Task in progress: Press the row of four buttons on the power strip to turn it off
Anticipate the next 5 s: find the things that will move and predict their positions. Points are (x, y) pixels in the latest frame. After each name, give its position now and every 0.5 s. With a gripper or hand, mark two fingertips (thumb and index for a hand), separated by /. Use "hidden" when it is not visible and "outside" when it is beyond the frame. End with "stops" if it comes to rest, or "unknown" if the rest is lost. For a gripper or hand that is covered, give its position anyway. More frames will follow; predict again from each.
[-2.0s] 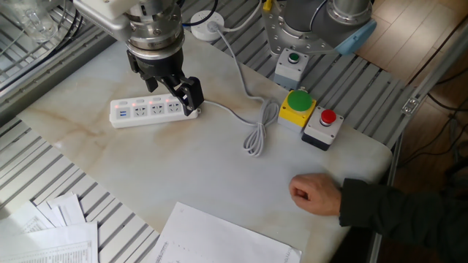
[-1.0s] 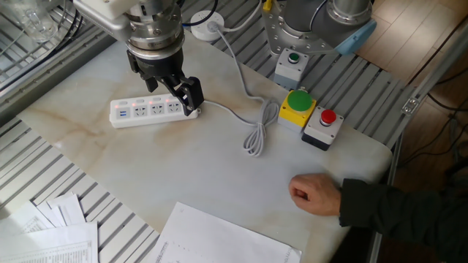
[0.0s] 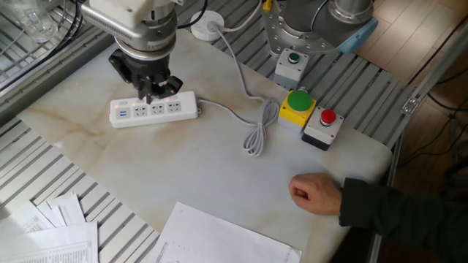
human hand: (293, 195)/(298, 191) (293, 196)/(298, 192) (293, 196)/(298, 192) (293, 195)/(298, 192) (293, 195)/(297, 191) (291, 197)/(296, 190) (288, 199)/(295, 192) (288, 199)/(295, 192) (258, 171)/(259, 151) (207, 125)/(205, 95) (214, 134)/(208, 121)
gripper: (148, 95)/(147, 95) (153, 90)/(153, 90) (154, 89)/(153, 89) (152, 87)/(152, 87) (151, 86)/(151, 86) (147, 78)/(147, 78) (151, 75)/(151, 74) (168, 76)/(168, 76) (169, 78)/(168, 77) (170, 72)/(169, 71) (167, 81)/(167, 80)

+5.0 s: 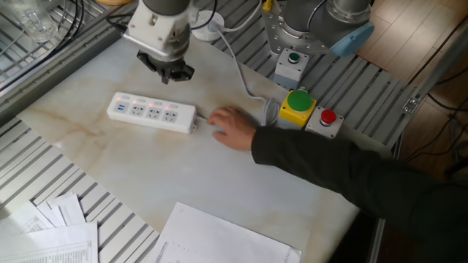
white power strip: (152, 113) (156, 115) (157, 117) (157, 118) (157, 118) (158, 118) (160, 123) (162, 129) (162, 129) (164, 130) (167, 138)
human hand: (214, 134)/(208, 121) (215, 145)/(210, 134) (214, 149)/(209, 140) (214, 151)/(208, 141) (214, 150)/(208, 141) (213, 149)/(209, 142) (213, 150)/(212, 145) (213, 155)/(214, 149) (213, 156)/(214, 150) (212, 153)/(212, 149) (214, 160)/(212, 153)
gripper: (167, 81)/(166, 81) (172, 91)/(172, 91) (180, 104)/(179, 104) (181, 113)/(181, 113) (179, 115)/(179, 115) (182, 116)/(182, 116) (176, 113)/(176, 113) (167, 119)/(166, 118) (168, 123)/(167, 122) (172, 122)/(171, 122) (166, 118)/(166, 118)

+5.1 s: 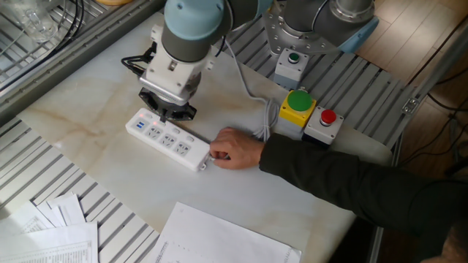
white power strip: (167, 140) (167, 140) (167, 140) (166, 139) (161, 138) (150, 134) (146, 134) (140, 132) stops
human hand: (214, 161)/(212, 154) (214, 161)/(212, 154) (214, 161)/(212, 154) (213, 160)/(211, 154) (215, 160)/(207, 151) (212, 161)/(199, 146) (211, 154)/(204, 144) (210, 160)/(202, 142) stops
gripper: (165, 118)/(165, 118) (162, 121)/(161, 121) (160, 122)/(160, 122) (168, 120)/(168, 120) (157, 117)/(157, 117) (142, 113)/(142, 113) (124, 113)/(123, 113) (111, 114)/(111, 114) (105, 115)/(104, 115) (109, 116)/(109, 116) (113, 117)/(113, 117)

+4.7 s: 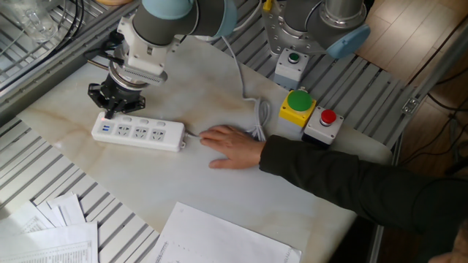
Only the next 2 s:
gripper: (111, 116)/(110, 116) (115, 118)/(115, 118) (120, 119)/(119, 119) (120, 103)/(120, 103) (144, 99)/(143, 99)

